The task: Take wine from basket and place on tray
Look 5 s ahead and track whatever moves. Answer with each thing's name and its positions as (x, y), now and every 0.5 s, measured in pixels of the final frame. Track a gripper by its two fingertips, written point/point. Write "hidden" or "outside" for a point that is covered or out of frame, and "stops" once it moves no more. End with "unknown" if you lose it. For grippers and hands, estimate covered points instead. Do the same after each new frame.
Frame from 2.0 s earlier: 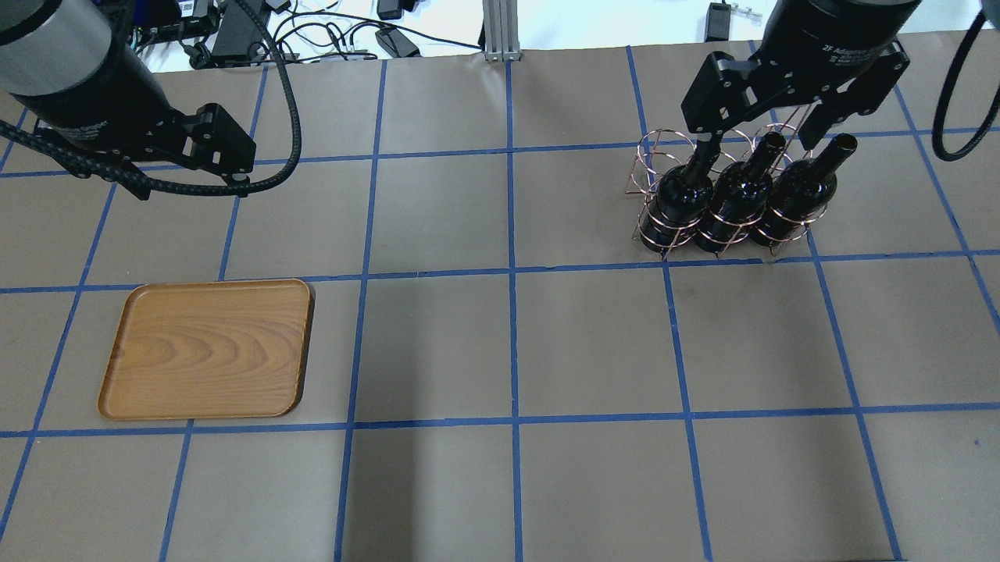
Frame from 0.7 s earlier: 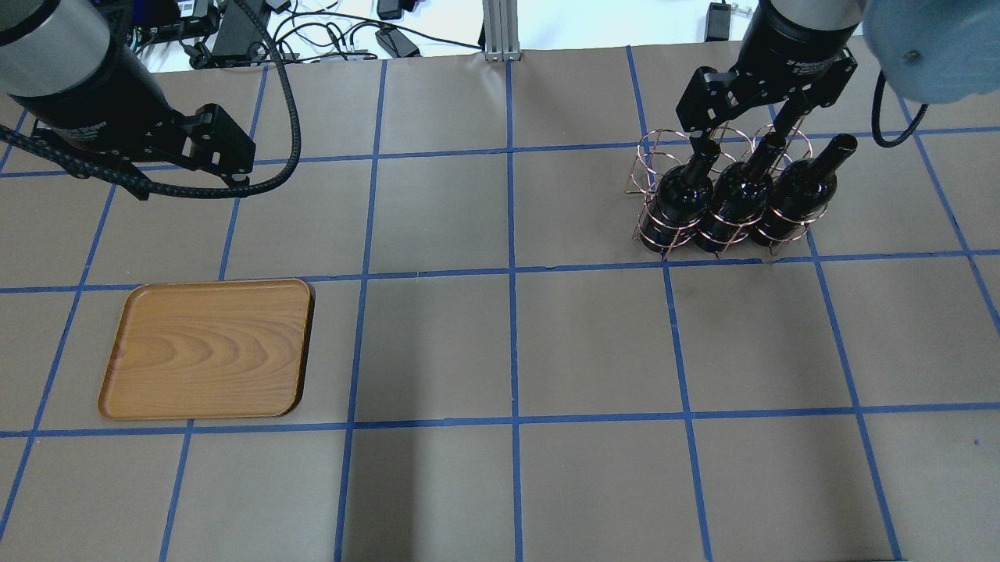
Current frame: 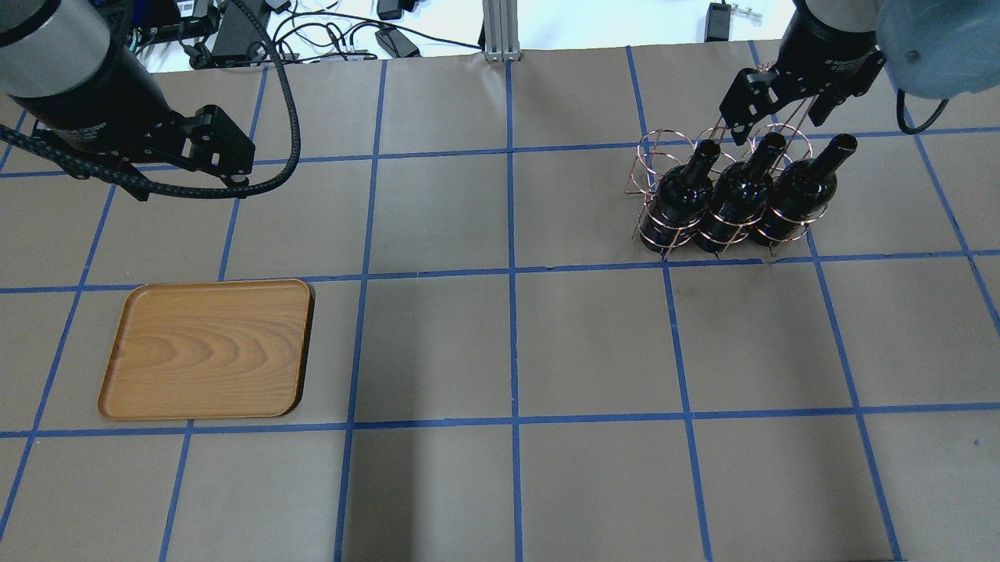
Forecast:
dark wine bottle: (736, 197) (736, 197) (736, 197) (736, 197) (736, 197) (736, 197) (738, 192) (748, 173) (791, 142) (696, 178) (525, 232)
robot's right gripper: (742, 135)/(815, 118) (736, 136)/(800, 120) (749, 144)/(804, 129) (748, 141)/(807, 129) (743, 147)/(803, 138) (745, 162)/(797, 157) (757, 154)/(781, 151) (767, 132)/(792, 129) (818, 85)/(851, 80) (710, 126)/(747, 124) (517, 187)/(547, 190)

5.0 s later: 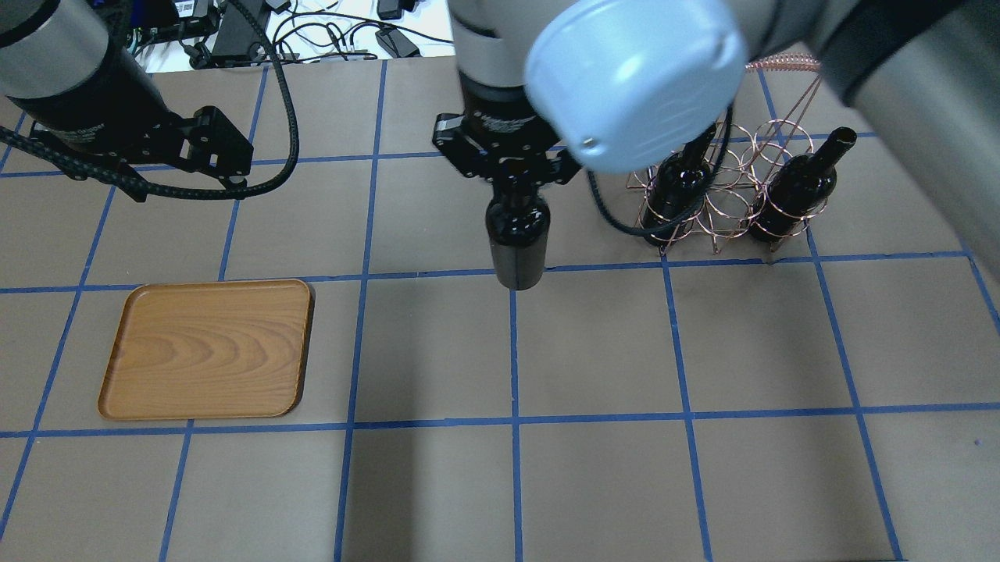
dark wine bottle: (517, 234) (470, 278) (456, 289) (456, 289) (456, 289) (456, 289) (456, 289) (456, 289) (456, 289) (456, 289) (436, 280)
robot's left gripper: (147, 193)/(239, 190) (147, 193)/(239, 190) (146, 193)/(238, 190) (146, 193)/(238, 190) (151, 193)/(242, 189) (239, 184)/(327, 171) (405, 219)/(488, 211) (377, 211)/(455, 209) (384, 237)/(455, 226) (412, 252)/(478, 244) (434, 252)/(459, 251)
robot's right gripper: (511, 190)/(541, 192) (449, 240)/(474, 242) (447, 261)/(472, 263) (452, 207)/(511, 209) (618, 136)/(710, 126) (701, 146)/(792, 129) (703, 162)/(791, 146) stops

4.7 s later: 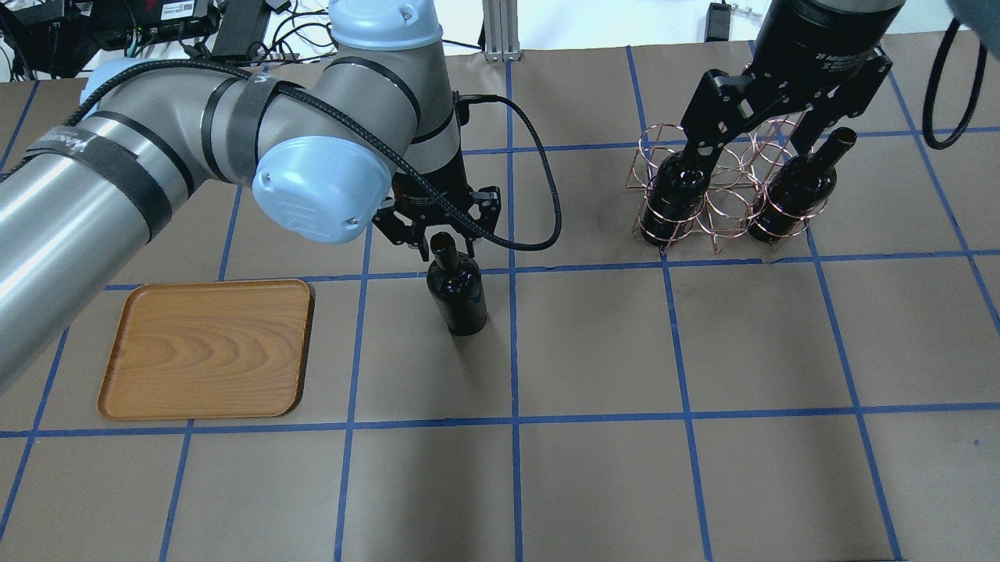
dark wine bottle: (456, 289) (416, 272) (346, 260) (221, 266) (159, 301) (161, 333) (172, 334) stops
robot's left gripper: (425, 253)/(471, 249) (419, 242)/(444, 241) (319, 217)/(345, 219) (157, 225)/(182, 226) (88, 276)/(113, 277) (93, 300)/(117, 299) (96, 298)/(122, 297) (65, 289)/(134, 287) (75, 245)/(151, 240) (153, 218)/(235, 205) (234, 219)/(318, 204)

